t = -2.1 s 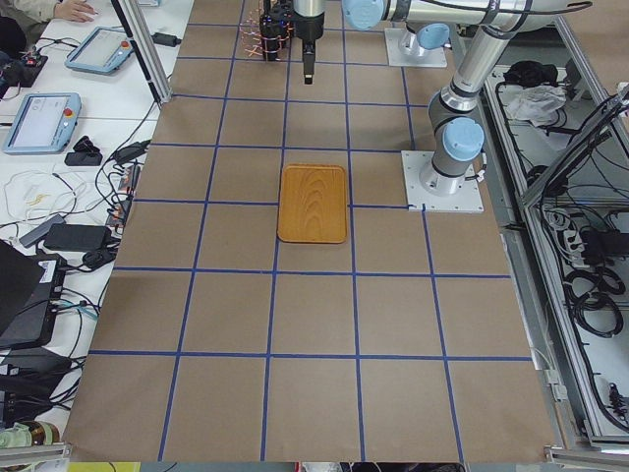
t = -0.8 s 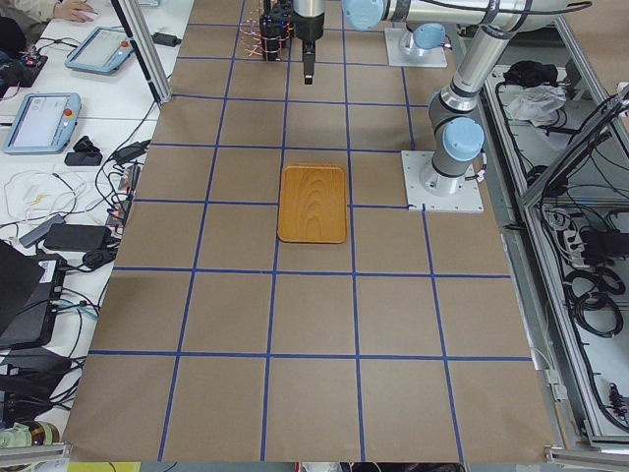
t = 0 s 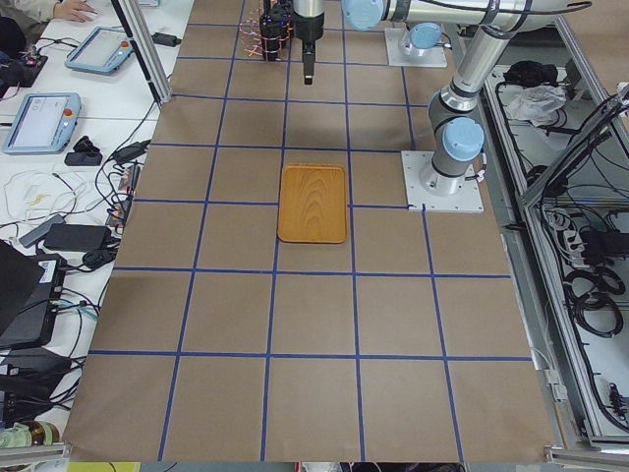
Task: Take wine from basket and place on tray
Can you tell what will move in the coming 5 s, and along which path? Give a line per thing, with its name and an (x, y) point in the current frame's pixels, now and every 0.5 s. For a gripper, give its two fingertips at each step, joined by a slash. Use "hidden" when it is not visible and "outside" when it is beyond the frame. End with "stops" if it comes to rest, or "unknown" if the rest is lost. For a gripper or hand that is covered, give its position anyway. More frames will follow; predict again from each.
dark wine bottle: (277, 27) (277, 27) (277, 27) (277, 27) (277, 19) (276, 11) (276, 6) hidden hidden hidden (302, 55)
robot's left gripper: (308, 85)/(308, 66) (309, 85)/(308, 66) (309, 85)/(309, 67) (309, 86)/(309, 67) (309, 86)/(309, 67) (308, 86)/(309, 67) (308, 86)/(308, 67) (307, 86)/(308, 67) (307, 87)/(307, 68) (304, 93)/(303, 73) (304, 102)/(300, 82)
robot's right gripper: outside outside (277, 0)/outside (280, 1)/outside outside outside outside outside outside (301, 0)/outside (305, 28)/(308, 23)

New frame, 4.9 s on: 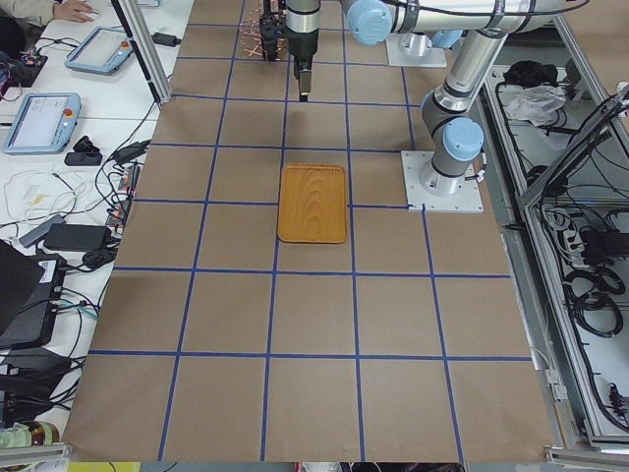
dark wine bottle: (301, 53) (305, 63) (309, 71) (309, 75) (310, 80) (310, 85) stops
robot's left gripper: (304, 100)/(300, 80) (304, 105)/(299, 84) (304, 106)/(300, 85) (305, 107)/(300, 86) (305, 107)/(300, 87) (306, 108)/(301, 88) (306, 108)/(301, 88) (303, 109)/(299, 88) (300, 96)/(299, 77) (302, 74)/(305, 56) (306, 60)/(313, 44)
robot's right gripper: (304, 22)/(307, 17) (309, 44)/(313, 39) (309, 49)/(312, 43) (309, 54)/(313, 49) (310, 63)/(314, 58) (310, 66)/(314, 60) (309, 68)/(316, 58) (303, 60)/(311, 49) (292, 21)/(297, 10) outside outside

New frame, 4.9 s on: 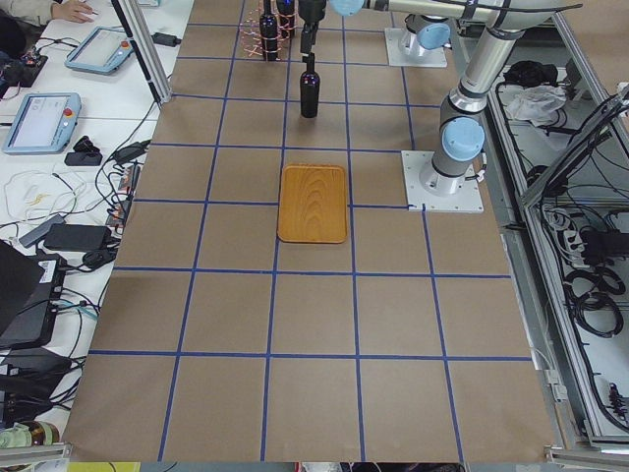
dark wine bottle: (310, 88) (310, 88) (310, 88) (310, 88) (310, 87) (309, 86) (308, 85) (308, 84) (301, 116) (298, 145) (304, 166)
robot's left gripper: (306, 62)/(312, 45) (303, 59)/(310, 43) (301, 70)/(308, 54) (303, 73)/(310, 59) (307, 74)/(312, 62) (308, 73)/(312, 62) (313, 72)/(315, 66) (307, 67)/(309, 61) (291, 87)/(294, 80) (299, 127)/(301, 119) (305, 151)/(307, 143)

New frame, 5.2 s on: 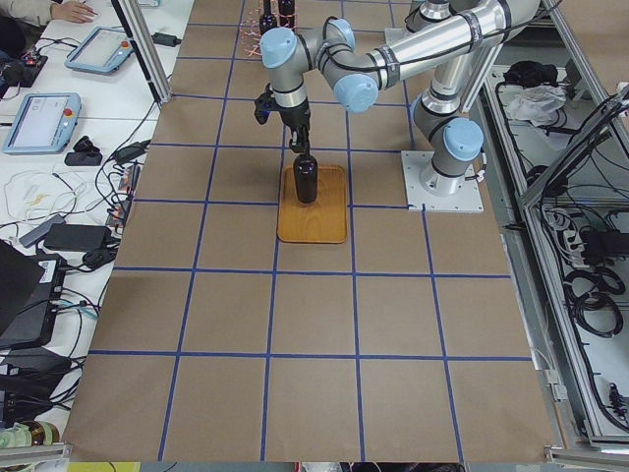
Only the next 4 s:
robot's left gripper: (305, 156)/(307, 148) (306, 161)/(307, 153) (306, 164)/(308, 155) (301, 155)/(303, 133) (289, 108)/(291, 88) (291, 79)/(294, 59) (296, 73)/(301, 53) (298, 75)/(303, 56) (301, 78)/(305, 59)

